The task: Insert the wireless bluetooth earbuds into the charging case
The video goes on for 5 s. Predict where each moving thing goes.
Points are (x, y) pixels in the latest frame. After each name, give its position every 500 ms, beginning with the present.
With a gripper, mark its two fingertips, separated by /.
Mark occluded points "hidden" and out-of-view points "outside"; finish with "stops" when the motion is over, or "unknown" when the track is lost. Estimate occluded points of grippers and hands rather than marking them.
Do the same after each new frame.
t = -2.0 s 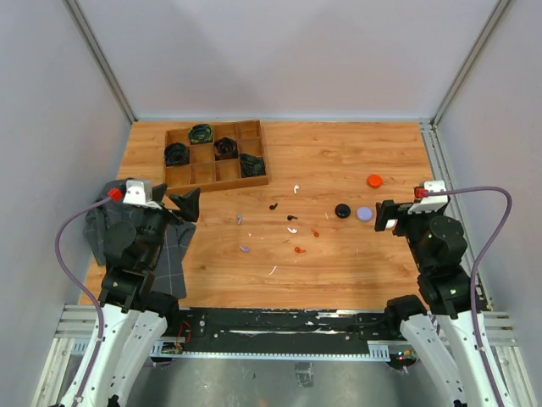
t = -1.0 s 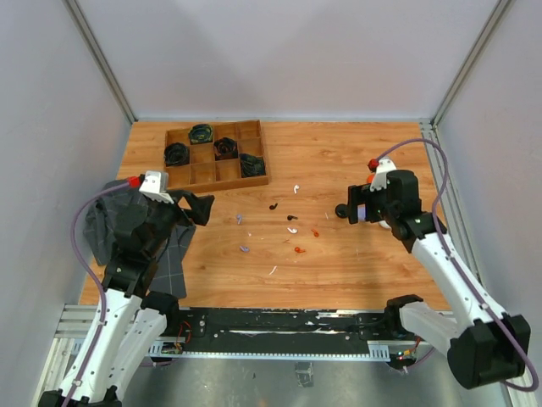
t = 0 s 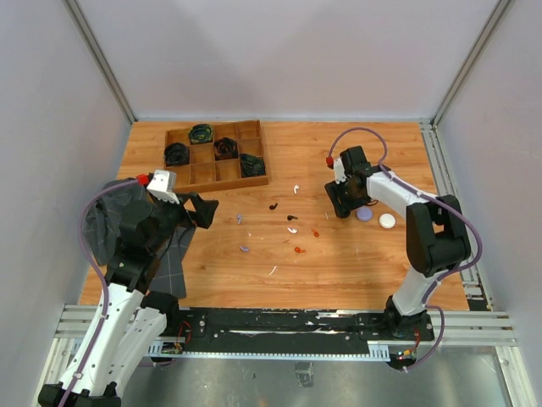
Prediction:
black round charging case: (342, 210) (342, 210) (338, 210) (314, 214) (286, 218) (274, 218) (266, 216) stops
robot's left gripper: (190, 195)/(217, 200) (193, 196)/(220, 202) (210, 203)/(231, 207) (234, 217)/(249, 217) (260, 218)/(272, 218) (263, 210)/(276, 211) (250, 215)/(267, 215) (251, 212)/(271, 213) (253, 214)/(273, 217) (256, 210)/(274, 217) (260, 213)/(273, 218)
robot's right gripper: (337, 214)/(353, 208) (338, 217)/(351, 211) (335, 215)/(346, 209) (307, 220)/(317, 211) (286, 221)/(294, 211) (281, 223)/(290, 212) (281, 235)/(294, 215) (295, 231)/(315, 210) (296, 231)/(317, 210) stops

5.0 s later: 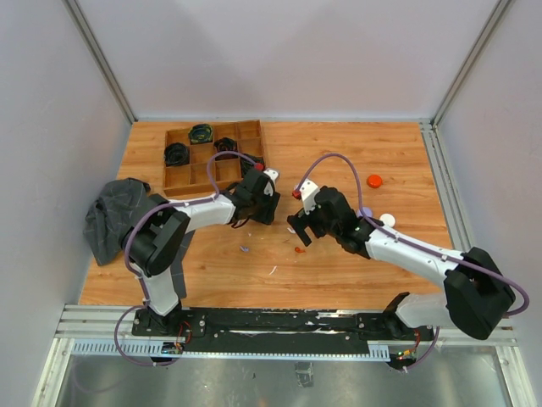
black round charging case: (268, 219) (268, 214) (272, 208) (273, 217) (274, 223) stops
robot's left gripper: (260, 213)/(273, 218) (263, 210)/(275, 214) (268, 203)/(277, 212) (269, 214)/(275, 224) (272, 219)/(277, 229) (274, 223)/(278, 233) (272, 213)/(280, 227) (257, 210)/(269, 228) (256, 216)/(265, 238) (262, 220)/(268, 238) (268, 224)/(270, 234)
robot's right gripper: (298, 229)/(320, 209) (291, 229)/(310, 203) (293, 237)/(300, 202) (287, 236)/(287, 212) (277, 236)/(276, 214) (276, 231)/(275, 221) (277, 229)/(277, 221) (285, 229)/(286, 222) (285, 229)/(287, 222) (279, 233)/(281, 226) (276, 233)/(278, 226)

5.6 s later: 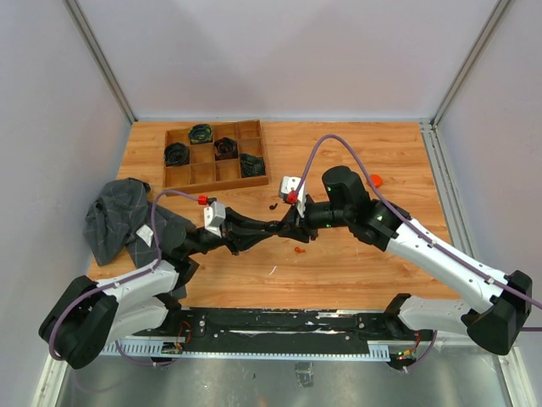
black round charging case: (274, 226) (273, 226) (273, 226) (271, 226) (260, 219) (249, 211) stops
robot's left gripper: (271, 227)/(272, 232) (270, 227)/(271, 232) (269, 230)/(270, 235) (267, 229)/(268, 233) (249, 215)/(252, 218) (245, 216)/(248, 219) stops
robot's right gripper: (278, 234)/(280, 224) (275, 231)/(277, 219) (276, 227)/(278, 215) (276, 216)/(280, 203) (284, 213)/(289, 204) (286, 213)/(290, 207) (289, 220)/(293, 214) (289, 219)/(293, 215) (293, 220)/(295, 217) (284, 204)/(287, 200) (265, 206)/(268, 202)

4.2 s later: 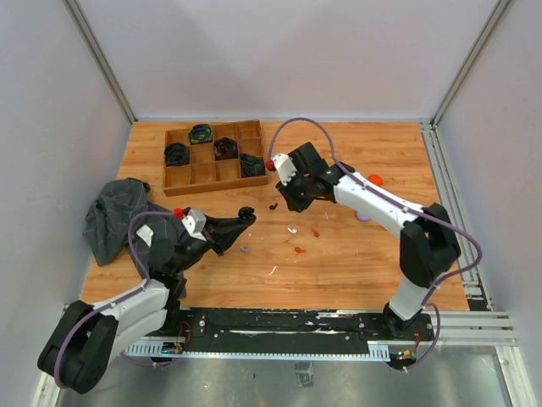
robot's right gripper: (289, 208)/(292, 205) (274, 203)/(277, 199) (257, 208)/(260, 204) (249, 210)/(251, 205) (248, 213)/(250, 208) (244, 215)/(247, 210) (244, 215)/(246, 209) (246, 222)/(254, 205) (252, 223)/(268, 194) (246, 217)/(263, 188) (254, 215)/(273, 186)

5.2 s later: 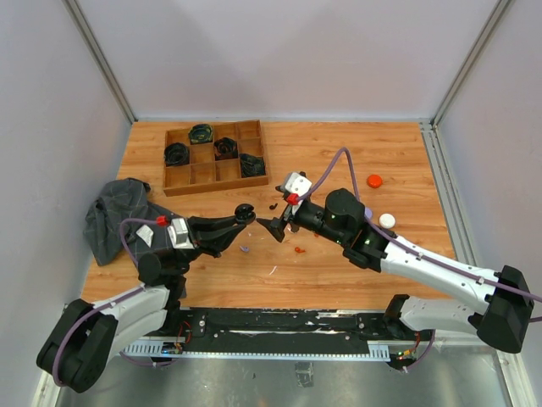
black round charging case: (245, 213) (236, 207) (233, 205) (232, 205) (233, 205) stops
black earbud: (246, 216) (237, 210) (234, 208) (233, 208) (234, 209) stops
robot's left gripper: (242, 218)/(244, 223) (232, 210)/(235, 214) stops
robot's right gripper: (257, 217)/(275, 188) (267, 205)/(284, 182) (268, 206)/(277, 190) (266, 208)/(271, 199) (269, 209)/(273, 202) (275, 210)/(278, 206) (293, 214)/(297, 210) (277, 206)/(282, 199) (271, 210)/(275, 203) (272, 210)/(275, 205) (275, 211)/(276, 208)

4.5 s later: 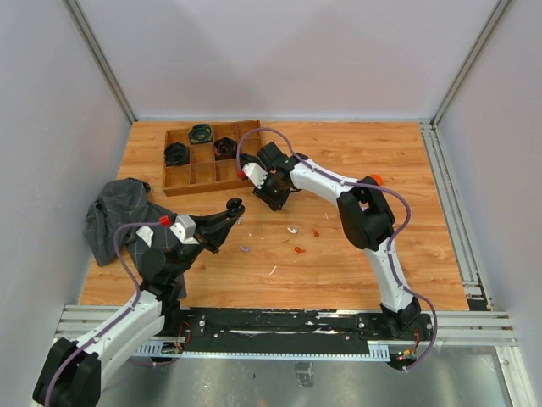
robot's right gripper: (273, 210)/(275, 205) (275, 211)/(277, 208) (276, 197)/(279, 194) (268, 191)/(270, 188) (255, 197)/(257, 193) (240, 208)/(242, 203) (236, 208)/(238, 204) (234, 211)/(235, 206) (232, 211)/(234, 207) (234, 210)/(236, 204) (235, 213)/(239, 203)

